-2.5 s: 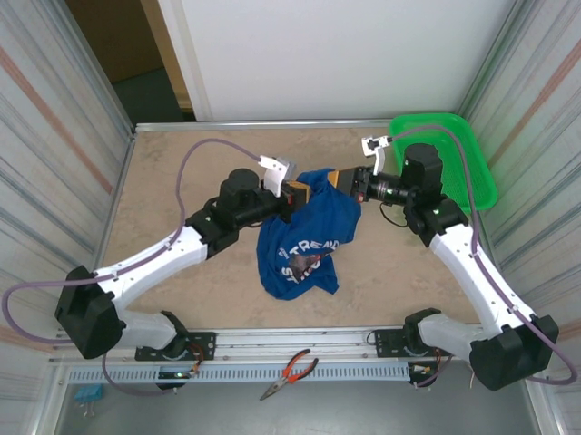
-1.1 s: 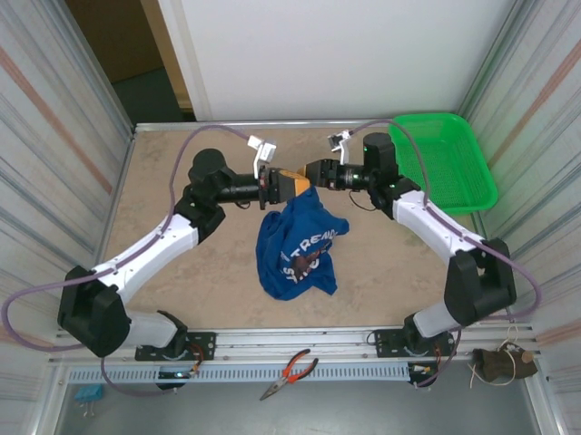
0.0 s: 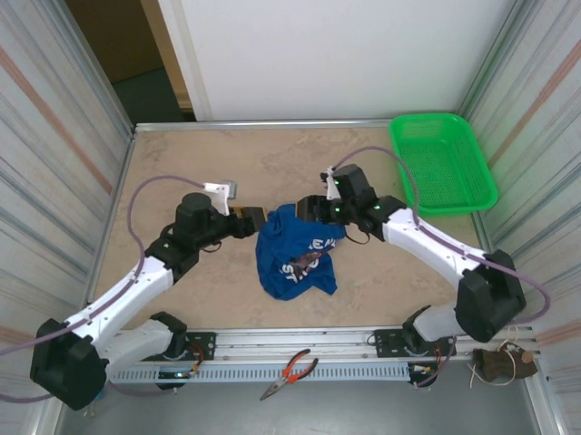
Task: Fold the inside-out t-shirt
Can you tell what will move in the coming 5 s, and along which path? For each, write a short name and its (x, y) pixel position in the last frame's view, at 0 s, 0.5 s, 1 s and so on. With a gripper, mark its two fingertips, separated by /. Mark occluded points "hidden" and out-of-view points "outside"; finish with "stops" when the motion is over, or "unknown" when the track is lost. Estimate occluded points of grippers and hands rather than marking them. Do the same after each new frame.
blue t-shirt: (297, 252) (296, 252) (300, 232) (311, 222) (318, 223) (319, 221) (320, 219) (329, 198) (340, 170) (337, 155) (301, 194)
robot's left gripper: (249, 210)/(265, 212) (254, 222)/(272, 221) (272, 211)/(272, 211) (279, 178)/(279, 178) (286, 181)/(286, 181) (289, 180)/(289, 180) (268, 177)/(277, 176) (275, 198)/(291, 203) (313, 200)/(334, 208) (283, 155)/(283, 155) (229, 160)/(240, 154)
robot's right gripper: (299, 210)/(317, 211) (292, 223)/(310, 222) (313, 188)/(313, 188) (323, 172)/(341, 174) (304, 195)/(312, 193) (289, 200)/(294, 199) (322, 165)/(322, 165) (325, 143)/(325, 143) (344, 98)/(344, 98) (439, 57)/(439, 57) (360, 92)/(365, 94)

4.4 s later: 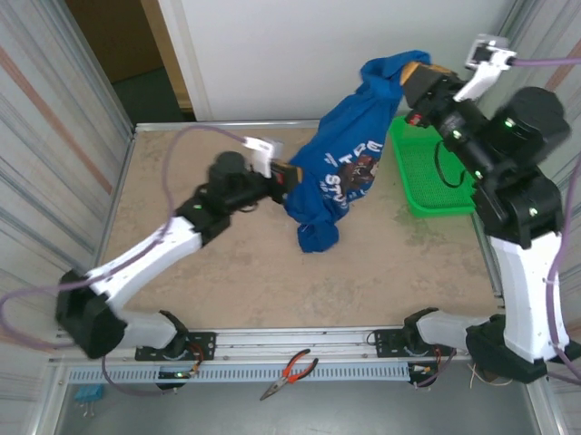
blue t-shirt: (349, 150) (309, 179) (289, 218) (290, 218) (290, 217) (291, 216) (293, 217) (292, 219) (288, 233) (304, 244) (310, 222)
robot's left gripper: (303, 170)/(303, 171) (242, 144)/(247, 143) (243, 186)/(262, 183) (280, 247)/(303, 260) (303, 227)/(303, 228) (303, 200)/(303, 200) (300, 197)/(300, 197) (296, 194)/(296, 194) (264, 191)/(274, 193) (279, 231)/(303, 242) (283, 226)/(294, 228)
robot's right gripper: (413, 63)/(413, 63) (390, 80)/(390, 80) (336, 152)/(357, 159) (333, 210)/(355, 217) (340, 224)/(354, 229) (313, 227)/(332, 233) (304, 220)/(325, 223) (309, 221)/(309, 221) (344, 207)/(344, 207) (339, 214)/(339, 214) (346, 197)/(346, 197)

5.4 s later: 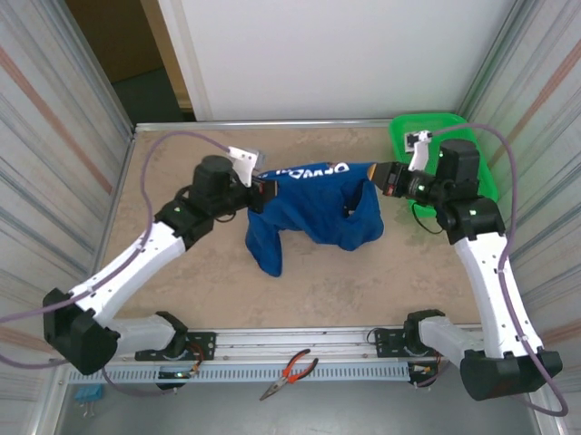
blue t-shirt: (314, 207) (305, 228) (294, 245) (294, 245) (294, 246) (293, 245) (293, 245) (293, 245) (294, 247) stops
robot's left gripper: (275, 183)/(276, 184) (273, 198)/(273, 199) (273, 215)/(274, 215) (273, 214)/(275, 214) (269, 218)/(272, 219) (258, 211)/(277, 216) (275, 202)/(297, 213) (293, 215)/(301, 220) (305, 204)/(305, 204) (307, 208)/(307, 208) (291, 226)/(305, 234)
robot's right gripper: (371, 170)/(371, 170) (366, 170)/(366, 171) (340, 197)/(354, 202) (295, 219)/(315, 221) (308, 213)/(308, 213) (324, 217)/(324, 217) (328, 223)/(328, 223) (330, 223)/(330, 223) (337, 233)/(348, 235) (322, 216)/(342, 214) (354, 218)/(374, 225)

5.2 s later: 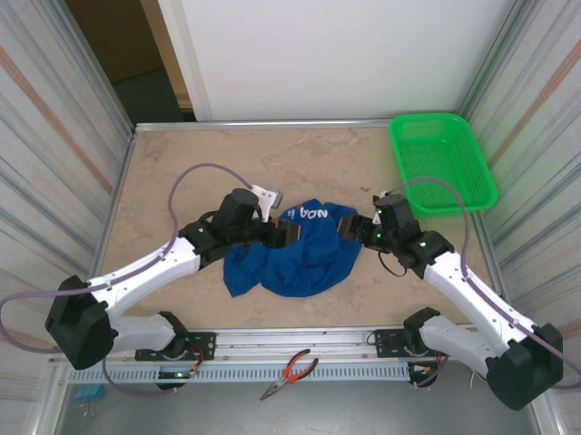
blue t-shirt: (296, 250) (298, 242) (301, 235) (308, 240) (318, 249) (317, 250) (316, 250) (315, 250) (314, 238) stops
robot's left gripper: (281, 224)/(298, 231) (287, 250)/(289, 251) (276, 201)/(277, 201) (261, 213)/(281, 225) (323, 224)/(343, 245) (333, 216)/(356, 234) (327, 213)/(351, 227) (333, 225)/(349, 235) (336, 207)/(336, 207) (316, 207)/(316, 207) (314, 204)/(314, 204)
robot's right gripper: (343, 226)/(364, 233) (331, 246)/(331, 246) (363, 199)/(363, 199) (370, 196)/(370, 196) (359, 197)/(359, 197) (354, 197)/(354, 197) (353, 197)/(353, 197) (349, 193)/(349, 193) (347, 180)/(354, 184) (346, 186)/(363, 192) (324, 206)/(324, 206)

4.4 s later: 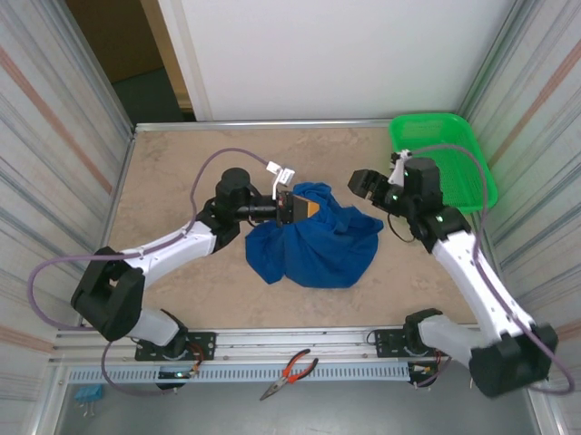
robot's left gripper: (318, 208)/(318, 209) (314, 205)/(315, 205) (305, 201)/(311, 208) (294, 213)/(305, 219) (299, 191)/(314, 205) (318, 194)/(331, 209) (334, 211)/(334, 211) (321, 199)/(321, 199) (316, 197)/(316, 197) (317, 195)/(317, 195) (296, 188)/(305, 192)
robot's right gripper: (350, 179)/(367, 188) (321, 205)/(329, 207) (337, 189)/(337, 189) (337, 178)/(337, 178) (335, 197)/(335, 197) (334, 199)/(334, 199) (339, 199)/(339, 199) (336, 210)/(347, 213) (341, 210)/(350, 208) (317, 210)/(323, 209) (341, 186)/(341, 186)

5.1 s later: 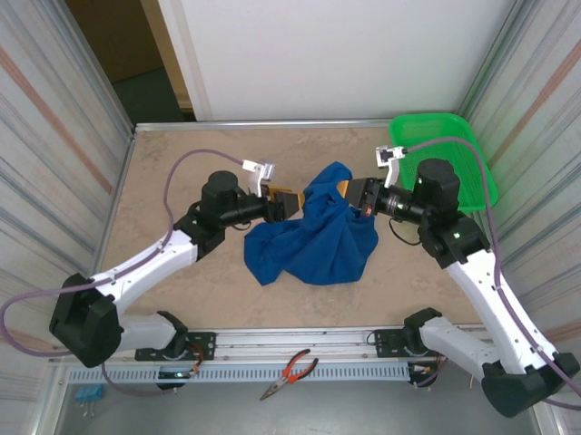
robot's left gripper: (292, 193)/(304, 199) (296, 194)/(312, 208) (309, 197)/(316, 205) (304, 174)/(304, 174) (305, 177)/(305, 177) (305, 180)/(305, 181) (288, 175)/(292, 177) (284, 185)/(294, 194) (292, 190)/(305, 200) (300, 196)/(313, 205) (294, 185)/(294, 185)
robot's right gripper: (340, 184)/(340, 184) (330, 191)/(330, 191) (324, 190)/(324, 190) (324, 189)/(332, 194) (328, 197)/(344, 197) (325, 201)/(331, 201) (330, 175)/(330, 175) (328, 171)/(328, 171) (327, 173)/(327, 173) (327, 174)/(327, 174) (339, 172)/(339, 172)

